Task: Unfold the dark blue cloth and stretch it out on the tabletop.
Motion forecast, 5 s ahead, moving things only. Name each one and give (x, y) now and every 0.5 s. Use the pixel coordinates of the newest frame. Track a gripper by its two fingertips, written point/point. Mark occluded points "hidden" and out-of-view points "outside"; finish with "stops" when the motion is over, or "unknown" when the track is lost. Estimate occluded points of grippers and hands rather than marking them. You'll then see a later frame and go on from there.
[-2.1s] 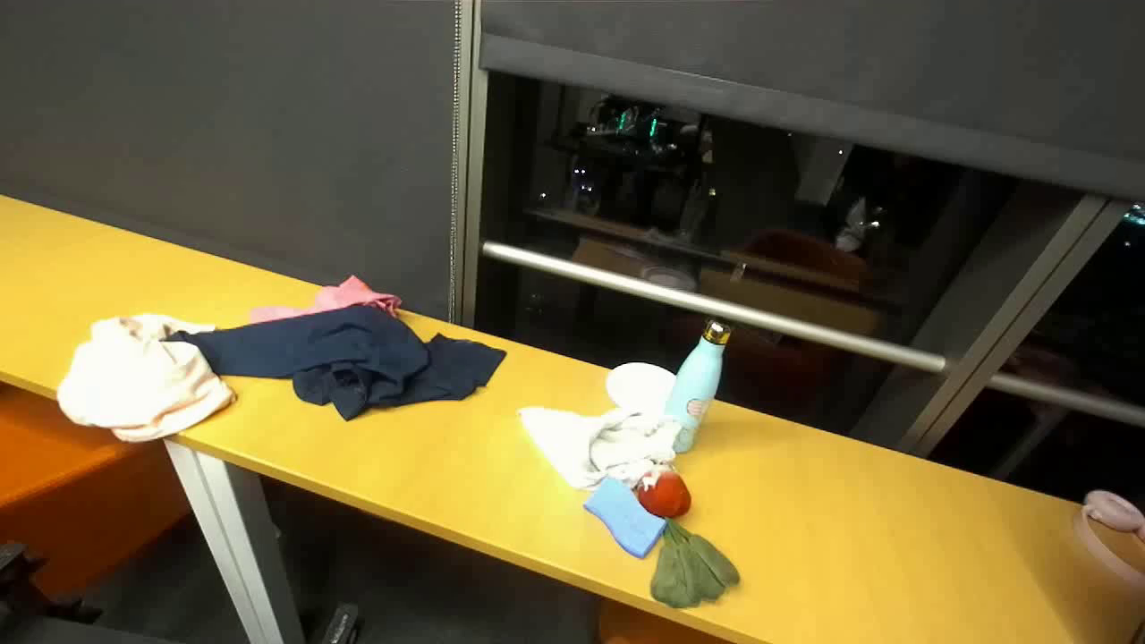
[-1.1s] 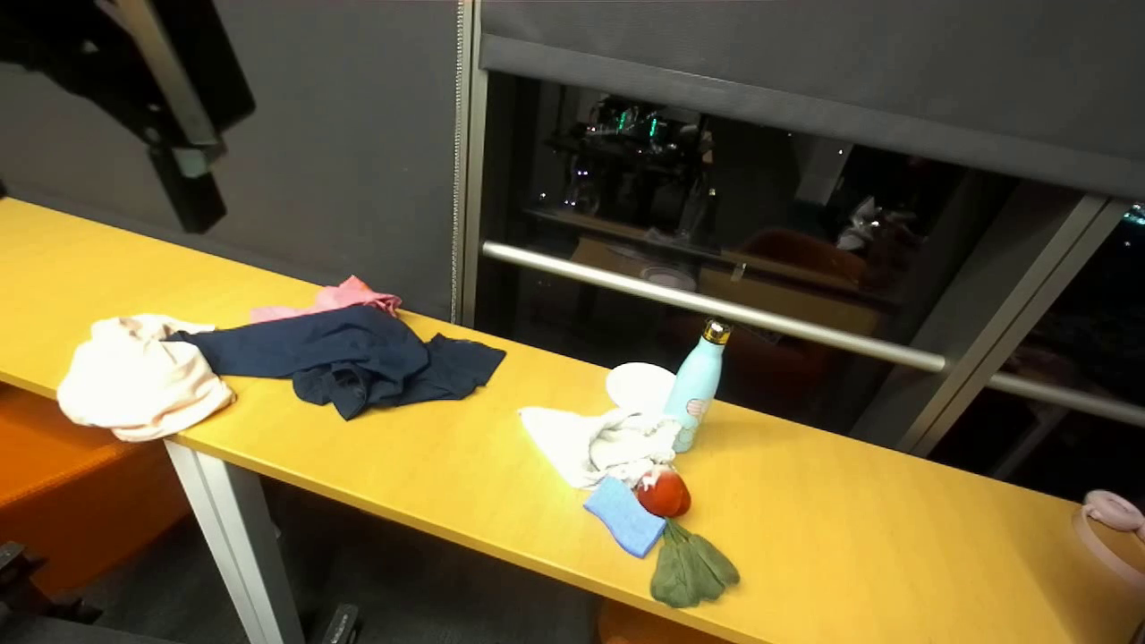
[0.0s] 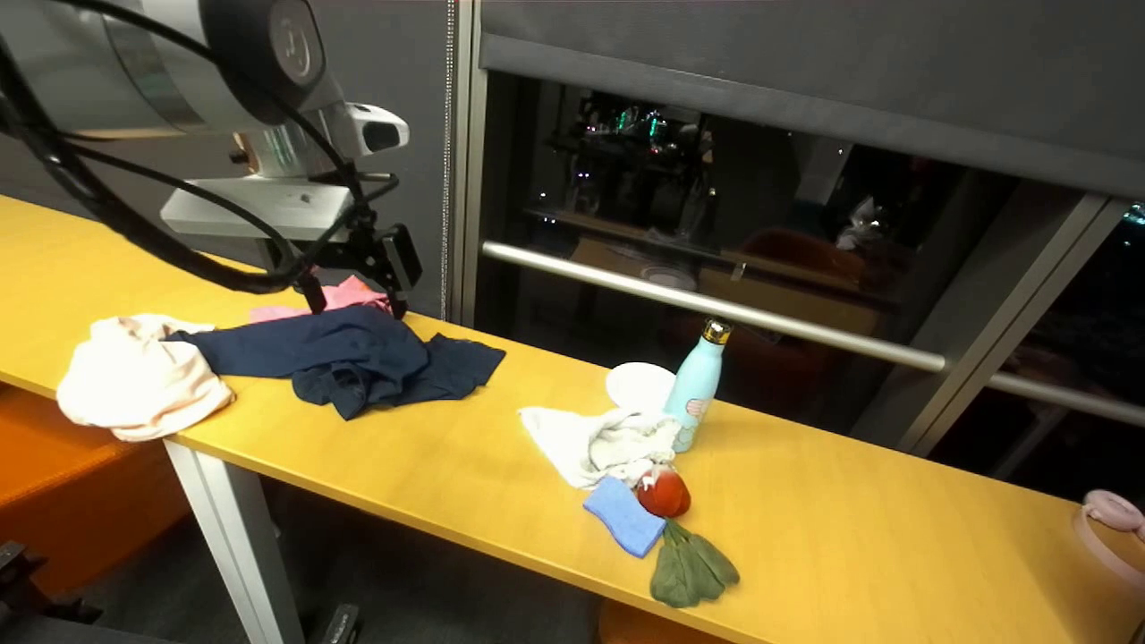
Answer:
gripper: (401, 314)/(327, 310) (390, 358)/(327, 357) (399, 375)/(342, 378) (401, 372)/(345, 381) (389, 378)/(335, 389) (386, 375)/(338, 386) (374, 386)/(355, 390) (368, 393)/(368, 393) (368, 393)/(368, 393) (346, 414)/(346, 414) (302, 375)/(302, 375)

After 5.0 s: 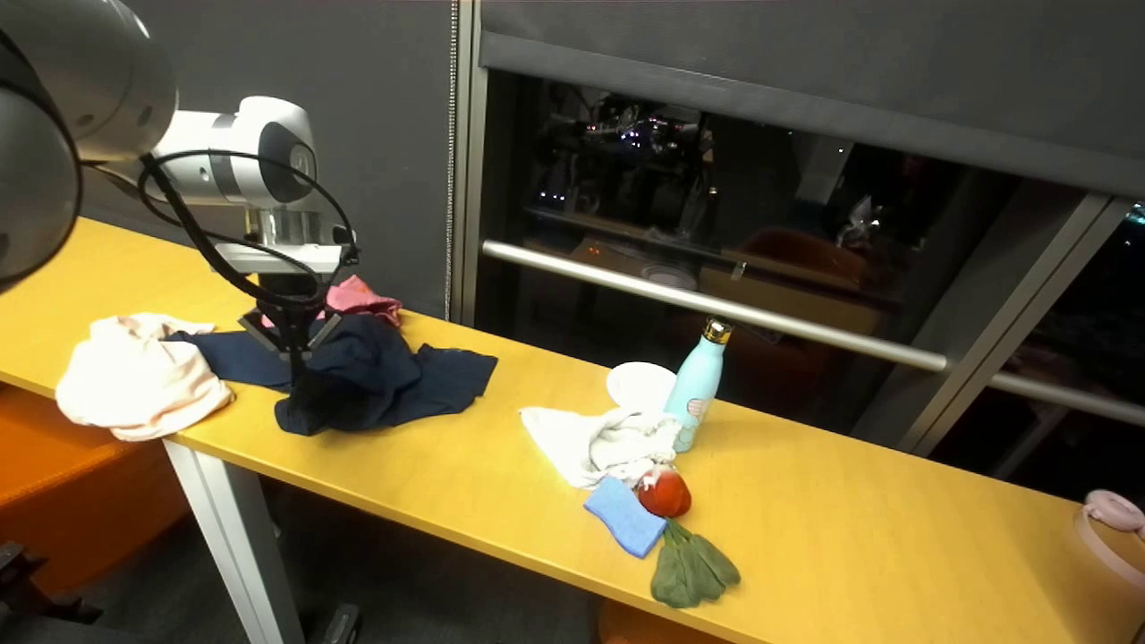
dark blue cloth: (343, 372) (321, 382) (313, 388) (322, 390) (322, 390) (322, 390) (322, 390) (322, 390) (323, 391) (329, 394) (334, 397)
gripper: (302, 375)/(302, 375) (191, 362)/(190, 362) (182, 363)/(161, 364) (308, 353)/(251, 354) (426, 368)/(366, 369) (445, 378)/(390, 378) (450, 385)/(396, 385) (457, 408)/(406, 407) (447, 412)/(397, 410) (444, 426)/(397, 424) (439, 439)/(418, 437)

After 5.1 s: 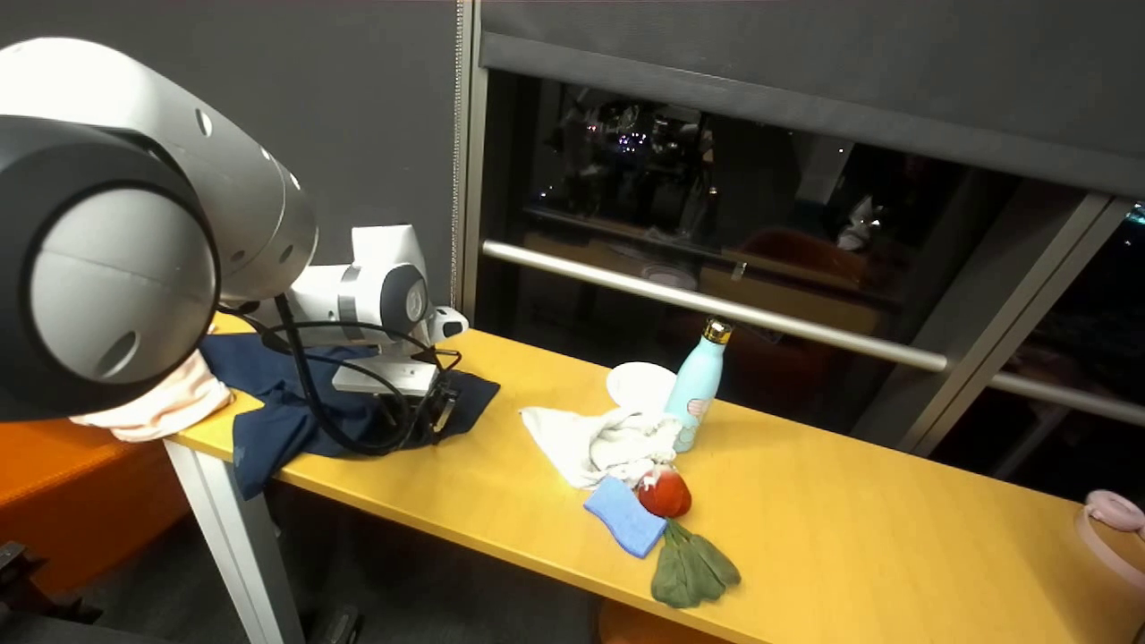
dark blue cloth: (335, 397) (355, 405) (380, 414) (406, 422) stops
gripper: (438, 440)/(422, 439) (455, 453)/(450, 453) (516, 439)/(511, 440) (559, 417)/(543, 423) (529, 377)/(483, 389) (429, 370)/(366, 376) (387, 438)/(315, 440) (412, 476)/(346, 482) (414, 481)/(360, 486) (408, 478)/(389, 480) (444, 445)/(441, 445)

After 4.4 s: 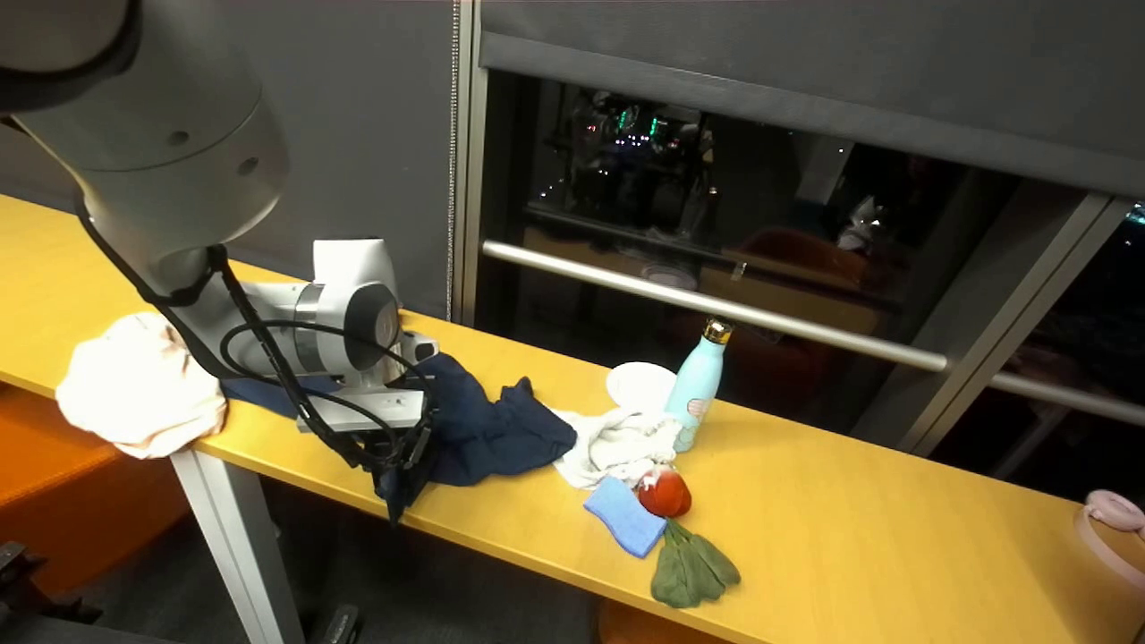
dark blue cloth: (410, 422) (409, 415) (407, 411) (399, 423) (390, 436) (384, 450) (381, 471) (381, 471) (381, 472) (381, 472) (392, 472)
gripper: (406, 479)/(381, 481) (437, 455)/(435, 455) (432, 412)/(429, 412) (361, 423)/(358, 423) (333, 454)/(329, 455) (379, 481)/(349, 486) (436, 426)/(373, 435) (443, 430)/(384, 436) (457, 430)/(405, 433) (457, 439)/(409, 440) (477, 431)/(432, 431)

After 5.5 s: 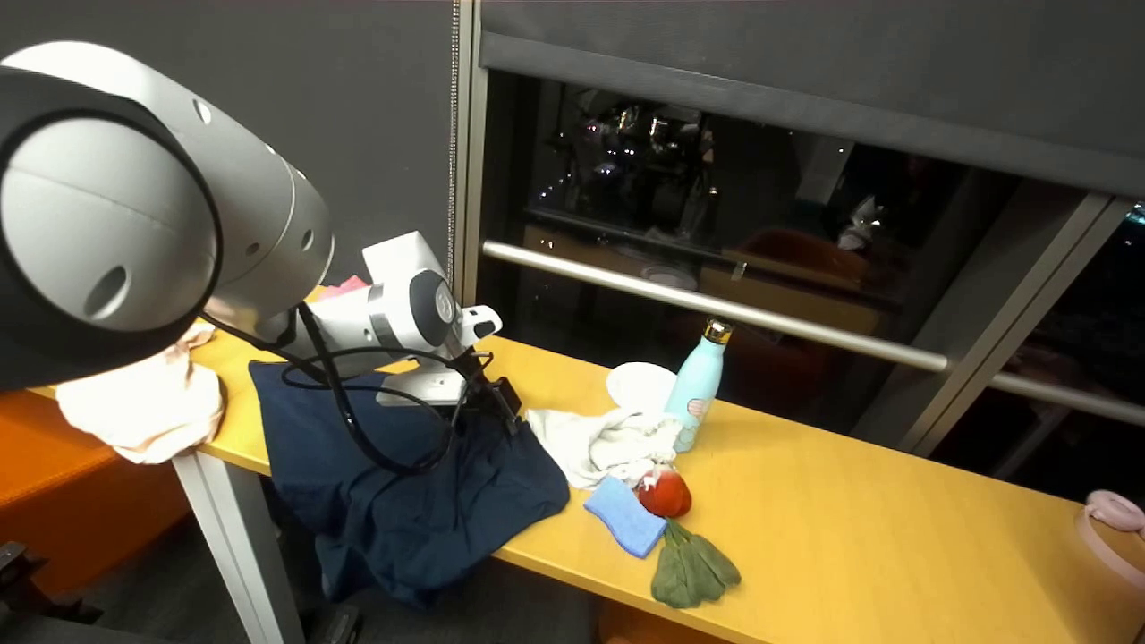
dark blue cloth: (403, 472) (427, 472) stops
gripper: (512, 431)/(468, 432) (543, 428)/(499, 429) (504, 376)/(460, 373) (449, 342)/(398, 338) (389, 392)/(332, 391) (372, 445)/(312, 453) (381, 437)/(323, 450) (397, 424)/(342, 440) (409, 425)/(356, 442) (407, 418)/(355, 435) (397, 416)/(344, 433)

